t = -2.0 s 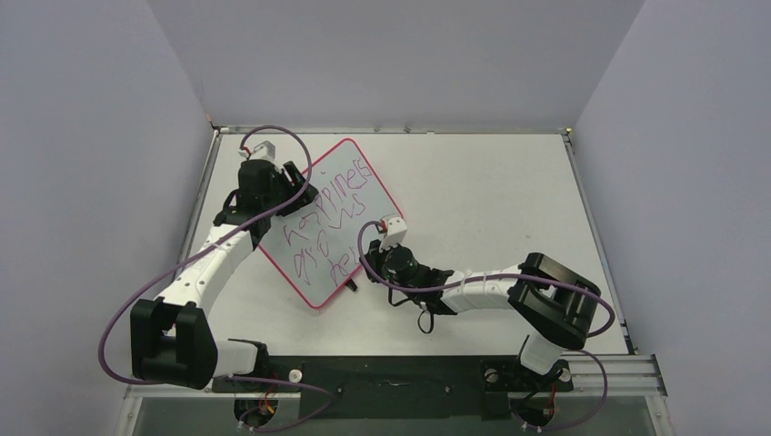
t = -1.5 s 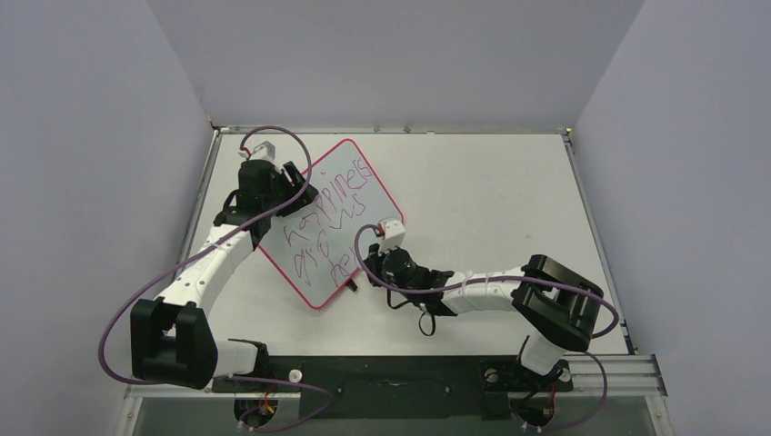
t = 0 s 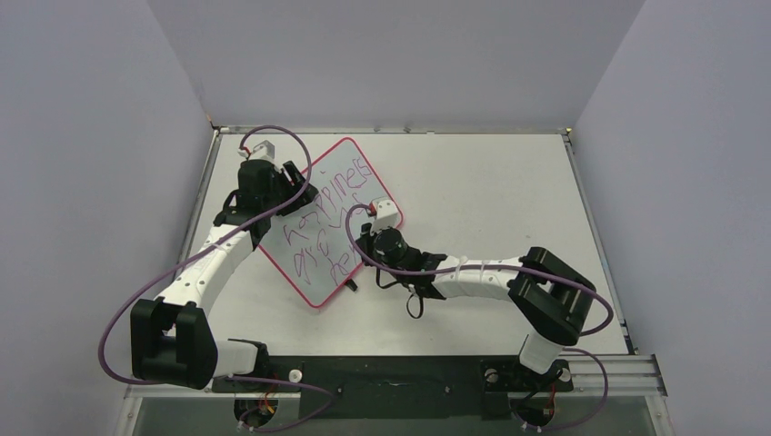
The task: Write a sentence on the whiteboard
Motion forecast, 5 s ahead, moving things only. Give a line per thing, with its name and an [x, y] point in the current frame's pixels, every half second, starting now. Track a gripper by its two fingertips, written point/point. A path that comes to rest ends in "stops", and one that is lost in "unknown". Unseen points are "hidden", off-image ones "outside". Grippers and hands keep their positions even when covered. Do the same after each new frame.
robot's right gripper: [358, 240]/[362, 239] [362, 233]/[366, 232] [369, 234]/[372, 233] [366, 238]/[370, 237] [367, 239]/[370, 238] [366, 230]/[369, 229] [364, 231]/[368, 230] [362, 241]/[365, 240] [369, 247]/[372, 246] [378, 238]/[381, 237] [378, 221]/[381, 220]

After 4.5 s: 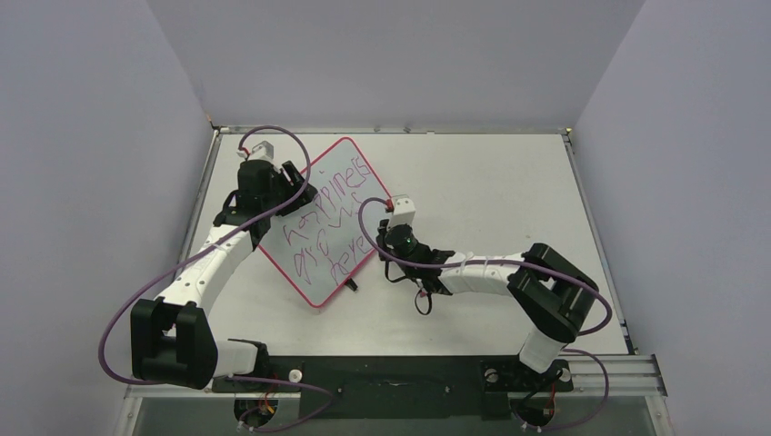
white marker pen: hidden hidden hidden hidden [430, 269] [414, 268] [404, 256] [415, 262] [428, 269] stops
robot's right gripper: [378, 238]/[382, 237] [378, 222]/[381, 221] [405, 218]/[409, 217] [411, 235]/[415, 235] [419, 260]/[422, 261] [402, 264]/[422, 273] [408, 239]/[437, 244] [365, 175]/[397, 174] [341, 168]/[377, 165] [363, 176]/[397, 165] [382, 187]/[400, 169]

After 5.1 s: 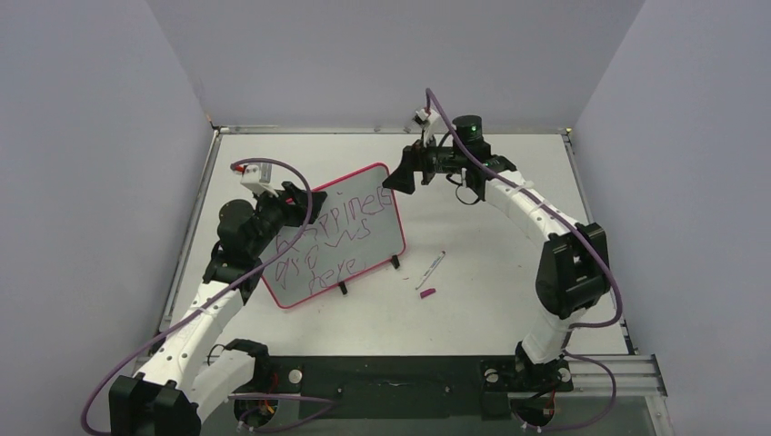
robot's left gripper: [306, 190]/[324, 191] [307, 190]/[325, 191] [307, 189]/[326, 191] [309, 188]/[327, 190] [312, 191]/[329, 192] [313, 181]/[331, 182] [306, 173]/[321, 168] [297, 160]/[311, 156] [292, 157]/[305, 150] [304, 160]/[322, 158] [313, 144]/[331, 150]
robot's right gripper: [382, 185]/[397, 168] [365, 161]/[363, 154] [370, 180]/[364, 174] [369, 179]/[367, 178] [371, 181]/[370, 180] [372, 175]/[371, 174] [373, 175]/[372, 173] [372, 175]/[372, 174] [371, 174]/[371, 172] [373, 174]/[372, 172] [379, 170]/[378, 168]

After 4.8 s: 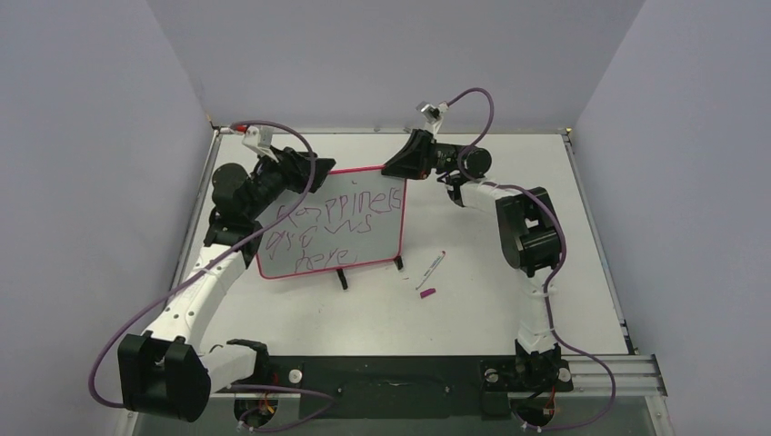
red-framed whiteboard: [331, 223] [322, 235] [342, 242] [342, 247] [341, 249] [341, 249] [342, 250] [346, 256] [347, 258] [342, 243] [337, 227]
robot's left gripper: [317, 153]/[334, 158] [294, 149]/[311, 149] [223, 97]/[239, 105] [269, 91]/[301, 103] [314, 159]/[337, 169] [323, 179]/[342, 188] [334, 196]/[346, 203] [341, 205]/[349, 210] [354, 215]/[355, 217] [339, 206]/[341, 207] [336, 175]/[338, 176]
robot's right gripper: [380, 172]/[379, 171] [373, 176]/[372, 175] [381, 178]/[380, 178] [381, 183]/[380, 182] [380, 184]/[380, 183] [380, 184]/[380, 184] [381, 184]/[380, 184] [381, 185]/[381, 185] [385, 188]/[384, 187] [387, 172]/[380, 163] [398, 139]/[408, 131]

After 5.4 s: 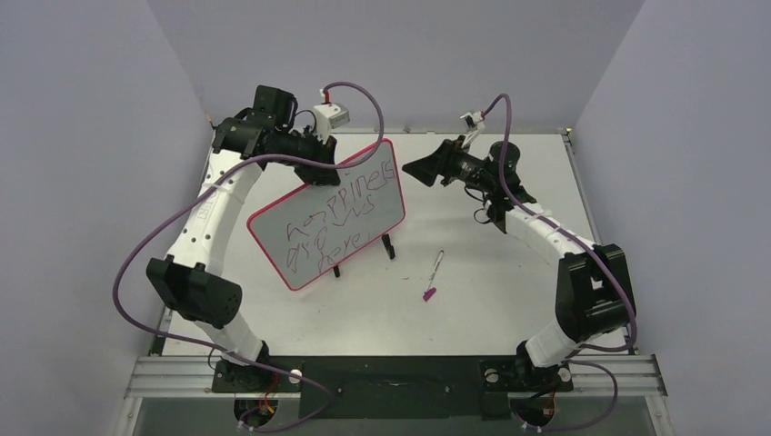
robot's left gripper: [338, 179]/[340, 181] [337, 173]/[338, 175] [339, 178]/[340, 180] [345, 179]/[346, 181] [343, 168]/[350, 175] [335, 167]/[347, 175] [330, 162]/[346, 171] [327, 147]/[343, 156] [315, 124]/[339, 133] [335, 192]/[359, 199] [310, 179]/[330, 175]
robot's right gripper: [404, 167]/[418, 162] [407, 172]/[420, 167] [407, 177]/[421, 171] [407, 178]/[422, 172] [408, 181]/[424, 180] [409, 183]/[425, 184] [407, 188]/[424, 190] [407, 188]/[424, 190] [426, 197]/[454, 206] [436, 236]/[461, 245] [425, 257]/[440, 262]

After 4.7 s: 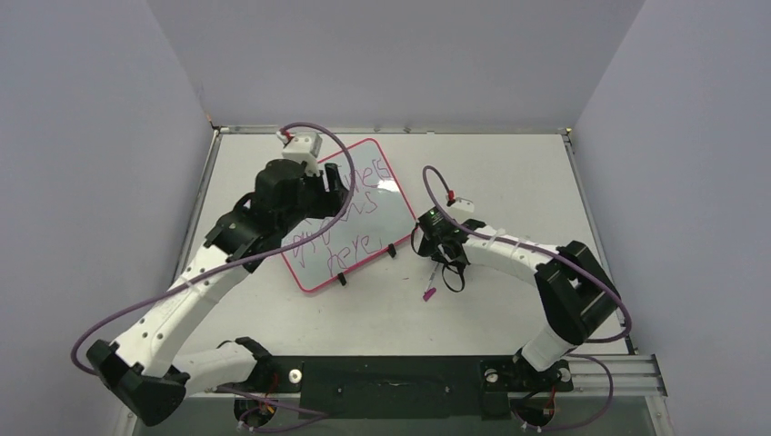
white marker pen: [435, 271] [431, 267] [431, 265] [450, 266] [464, 260] [492, 240] [504, 232] [506, 232] [506, 232] [502, 227] [499, 222]
magenta marker cap: [430, 294] [430, 294] [430, 294] [430, 294] [430, 294] [430, 294] hidden hidden hidden hidden [449, 278]
robot's left gripper: [324, 191]/[349, 192] [316, 173]/[334, 167] [339, 175]/[354, 169] [351, 177]/[364, 171] [366, 191]/[379, 187] [409, 266]/[424, 275] [427, 299]/[437, 310] [423, 289]/[433, 301] [422, 283]/[430, 295] [431, 288]/[433, 290] [446, 279]/[448, 281]
robot's right gripper: [430, 252]/[453, 259] [429, 257]/[433, 258] [434, 252]/[437, 253] [454, 254]/[457, 255] [469, 246]/[471, 248] [509, 223]/[511, 226] [521, 215]/[523, 217] [520, 218]/[522, 220] [521, 218]/[524, 221] [521, 219]/[523, 221] [506, 207]/[508, 209]

